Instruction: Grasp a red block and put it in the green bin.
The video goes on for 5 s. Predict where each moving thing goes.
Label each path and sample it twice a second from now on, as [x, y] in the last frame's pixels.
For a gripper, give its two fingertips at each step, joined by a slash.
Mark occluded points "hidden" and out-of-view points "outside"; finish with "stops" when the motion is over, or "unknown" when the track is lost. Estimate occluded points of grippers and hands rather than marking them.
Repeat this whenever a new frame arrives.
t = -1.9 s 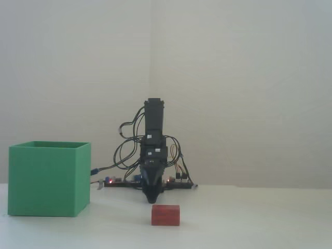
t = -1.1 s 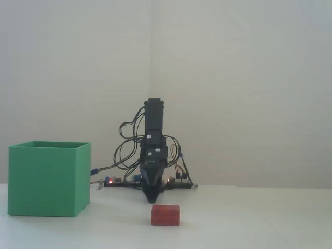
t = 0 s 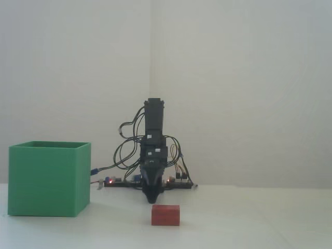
red block: [165, 215] [165, 215] [165, 215] [165, 215] [165, 215] [165, 215] [165, 215] [165, 215] [165, 215] [165, 215] [158, 192]
black robot gripper: [152, 201]/[152, 202] [152, 201]/[152, 202] [160, 179]/[159, 180] [168, 156]/[167, 158] [149, 168]/[149, 169] [134, 170]/[135, 171] [159, 188]/[159, 186] [160, 196]/[161, 196] [164, 210]/[164, 206] [168, 223]/[167, 217] [157, 199]/[158, 196]

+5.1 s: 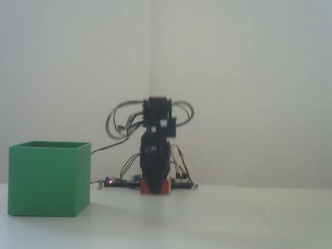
red block: [156, 186] [125, 78] [102, 101] [87, 110] [68, 114] [62, 117] hidden hidden hidden hidden hidden
black robot gripper: [155, 192]/[155, 190] [122, 73]/[130, 89] [96, 98]/[108, 110] [80, 107]/[93, 119] [60, 109]/[74, 125] [48, 106]/[61, 123] [43, 98]/[55, 119] [57, 103]/[68, 125] [104, 148]/[110, 159] [151, 193]/[151, 194] [153, 200]/[154, 202]

